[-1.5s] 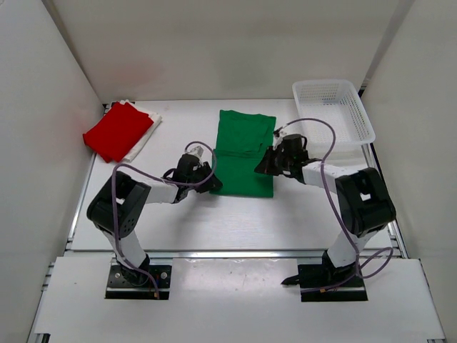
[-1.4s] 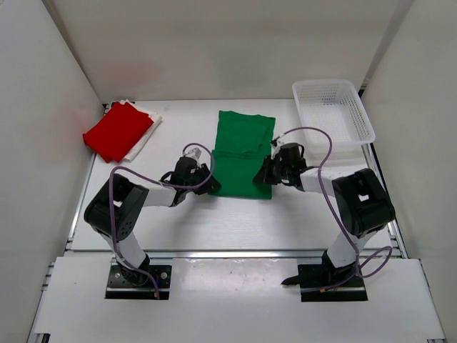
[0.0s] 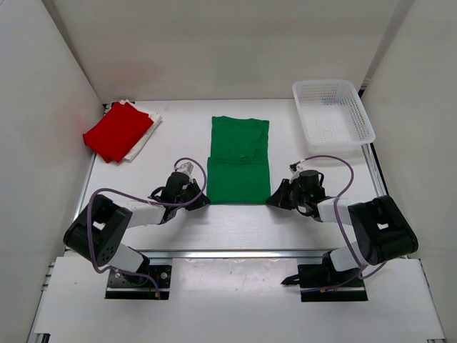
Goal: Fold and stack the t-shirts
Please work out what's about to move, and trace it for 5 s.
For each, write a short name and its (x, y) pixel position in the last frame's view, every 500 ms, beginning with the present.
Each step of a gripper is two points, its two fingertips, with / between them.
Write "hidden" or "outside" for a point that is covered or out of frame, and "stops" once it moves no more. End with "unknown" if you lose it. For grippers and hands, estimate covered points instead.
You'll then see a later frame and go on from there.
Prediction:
green t-shirt: (239, 161) (236, 176) (235, 176) (234, 172) (236, 169) (235, 170) (234, 172) (233, 173) (239, 172) (235, 167) (197, 151)
robot's left gripper: (209, 201)/(209, 201) (202, 220)/(202, 220) (206, 168)/(206, 168) (201, 155)/(201, 155) (210, 150)/(214, 148) (211, 189)/(214, 186) (208, 158)/(211, 156) (197, 163)/(203, 157) (194, 182)/(205, 176) (231, 165)/(231, 165) (178, 89)/(178, 89)
robot's right gripper: (266, 201)/(267, 202) (265, 225)/(267, 225) (271, 167)/(273, 168) (261, 147)/(263, 147) (262, 149)/(263, 149) (263, 184)/(264, 185) (255, 152)/(256, 152) (253, 153)/(255, 155) (249, 165)/(259, 166) (261, 182)/(270, 183) (265, 183)/(274, 184)

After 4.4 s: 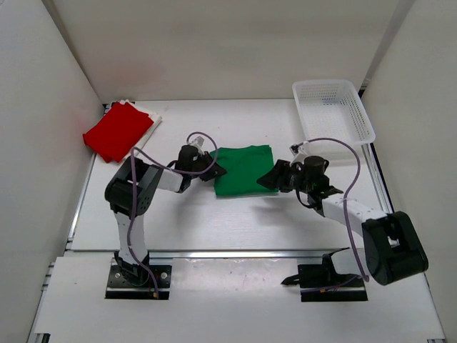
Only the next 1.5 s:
green t-shirt: (244, 171) (206, 155) (168, 138) (133, 124)
robot's left gripper: (225, 171)/(225, 171) (213, 104)/(213, 104) (115, 153)/(116, 135) (146, 155)/(157, 140)
robot's right gripper: (257, 180)/(267, 181) (266, 182)/(275, 183) (260, 188)/(269, 188) (253, 203)/(270, 202)

